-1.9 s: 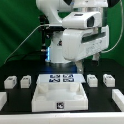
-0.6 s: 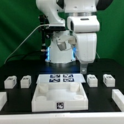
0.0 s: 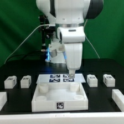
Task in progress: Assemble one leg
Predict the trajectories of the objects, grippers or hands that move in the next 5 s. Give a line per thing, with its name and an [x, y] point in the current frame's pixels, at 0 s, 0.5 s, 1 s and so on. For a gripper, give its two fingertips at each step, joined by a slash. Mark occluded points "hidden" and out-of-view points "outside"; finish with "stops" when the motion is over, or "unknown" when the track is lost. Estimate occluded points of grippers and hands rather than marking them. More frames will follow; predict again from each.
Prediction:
white square tabletop: [60, 96] [60, 96] [60, 97] [61, 98] [61, 98] [61, 98] [72, 102] [86, 103] [93, 104] stops
gripper: [72, 77]/[69, 70] [61, 86]/[60, 79] [57, 88]/[56, 82] [57, 86]/[57, 85] [57, 86]/[57, 85] [57, 86]/[57, 85] [67, 88]/[67, 87] [80, 91]/[79, 90] [85, 90]/[85, 90] [86, 93]/[84, 87] [86, 95]/[83, 86]

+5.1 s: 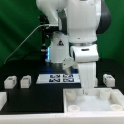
gripper: [86, 95]/[83, 86] [85, 93]/[84, 85] [93, 83]/[104, 77] [105, 79]/[121, 76] [107, 78]/[123, 76] [105, 78]/[121, 76] [105, 79]/[121, 78] [103, 81]/[119, 80] [106, 81]/[116, 80] [107, 81]/[114, 80] [108, 79]/[115, 79]

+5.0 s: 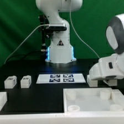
white table leg with tags: [110, 80] [112, 68] [112, 65] [107, 65] [102, 65] [109, 78] [114, 86] [116, 89] [117, 93] [116, 94] [116, 95]
gripper: [108, 79]/[115, 79] [109, 65]/[116, 64] [107, 63]/[116, 62] [101, 57]/[110, 57] [98, 61]/[107, 60] [103, 77]/[113, 76] [111, 82]/[120, 80] [114, 85]/[123, 84] [112, 89]/[121, 87] [110, 91]/[119, 90] [105, 92]/[123, 89]

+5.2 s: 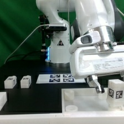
gripper: [104, 93]/[123, 89] [103, 93]/outside [105, 87]/outside [109, 85]/outside [108, 87]/outside [108, 91]/outside [113, 90]/outside [112, 91]/[123, 88] [112, 90]/[123, 90] [112, 90]/[123, 91] [121, 90]/[123, 93]

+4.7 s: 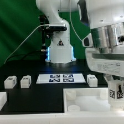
gripper: [116, 90]/[123, 92] [120, 89]/outside [106, 90]/outside [104, 92]/outside [112, 92]/[122, 92] [115, 91]/[122, 93] [117, 90]/[121, 95] [109, 90]/outside [107, 91]/outside [112, 91]/outside [115, 90]/outside

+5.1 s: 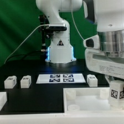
gripper: [117, 90]/outside [120, 91]/outside [112, 91]/outside [106, 94]/outside [104, 96]/outside [110, 94]/[122, 95] [112, 94]/[120, 97] [116, 93]/[119, 98] [113, 91]/outside [108, 93]/outside [106, 96]/outside

